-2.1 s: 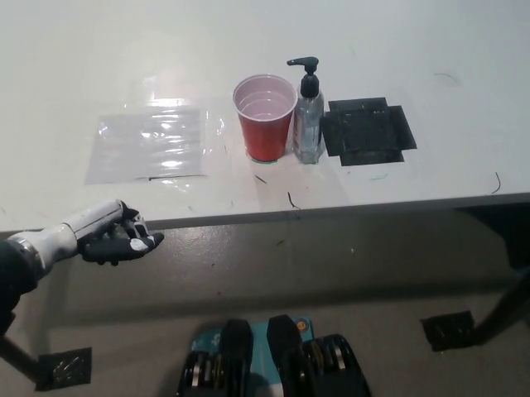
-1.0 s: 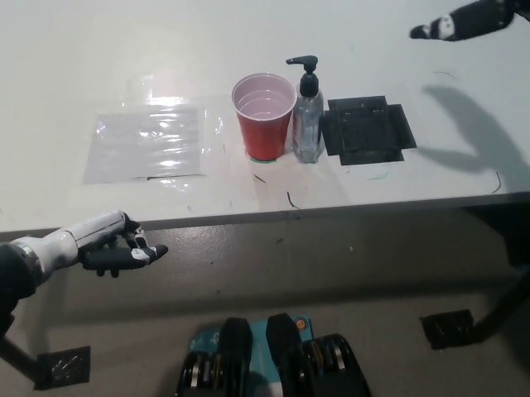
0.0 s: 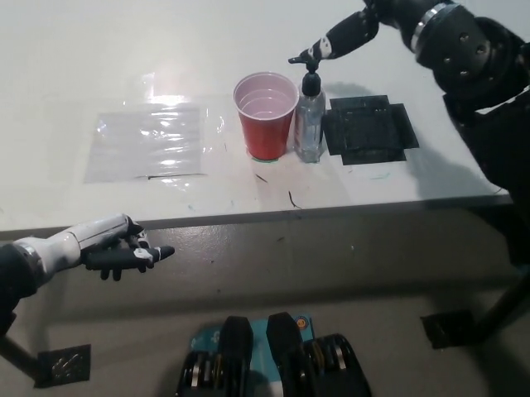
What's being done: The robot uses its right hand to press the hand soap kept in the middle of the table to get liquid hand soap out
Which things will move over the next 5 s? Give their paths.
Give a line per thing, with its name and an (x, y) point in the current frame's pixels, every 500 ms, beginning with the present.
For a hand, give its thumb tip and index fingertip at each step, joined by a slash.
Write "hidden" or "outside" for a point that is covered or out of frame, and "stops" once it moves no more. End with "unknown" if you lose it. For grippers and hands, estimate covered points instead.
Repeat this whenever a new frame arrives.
left hand: (173, 250)/(151, 266) (175, 247)/(151, 265) (176, 246)/(152, 263) (177, 233)/(152, 253) (177, 232)/(151, 253) (177, 233)/(150, 251) (177, 231)/(150, 250) (178, 231)/(150, 251) (178, 231)/(150, 251) (177, 232)/(150, 250) (179, 228)/(150, 248)
right hand: (298, 59)/(294, 0) (283, 98)/(277, 0) (291, 133)/(277, 39) (285, 143)/(258, 52) (344, 136)/(295, 57) (340, 137)/(287, 61) (332, 140)/(281, 62) (329, 140)/(283, 59) (313, 146)/(279, 58) (306, 147)/(274, 60) (314, 149)/(277, 64)

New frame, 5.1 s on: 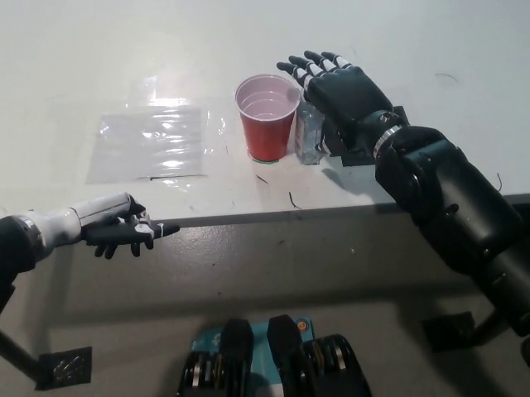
left hand: (179, 227)/(150, 248) (179, 226)/(150, 245) (178, 223)/(150, 241) (180, 220)/(150, 240) (179, 221)/(151, 240) (178, 224)/(151, 243) (177, 235)/(149, 256) (175, 251)/(149, 271) (176, 257)/(149, 278) (171, 257)/(145, 278) (166, 258)/(140, 279)
right hand: (316, 149)/(277, 65) (306, 149)/(275, 64) (304, 150)/(274, 65) (304, 150)/(273, 65) (302, 150)/(272, 66) (301, 151)/(272, 66) (304, 149)/(274, 63) (310, 135)/(275, 47) (314, 97)/(277, 10) (360, 67)/(337, 0) (423, 66)/(432, 0)

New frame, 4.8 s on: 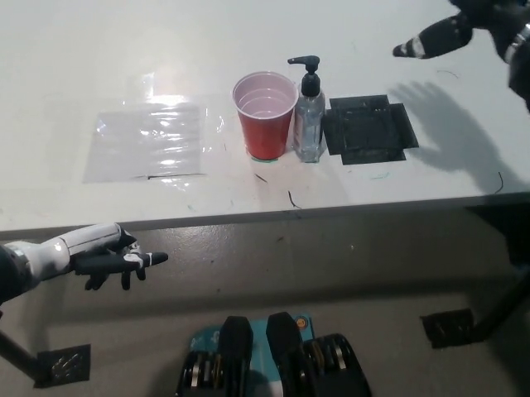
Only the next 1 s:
right hand: (394, 52)/(381, 0) (467, 88)/(509, 0) (517, 152)/(528, 83)

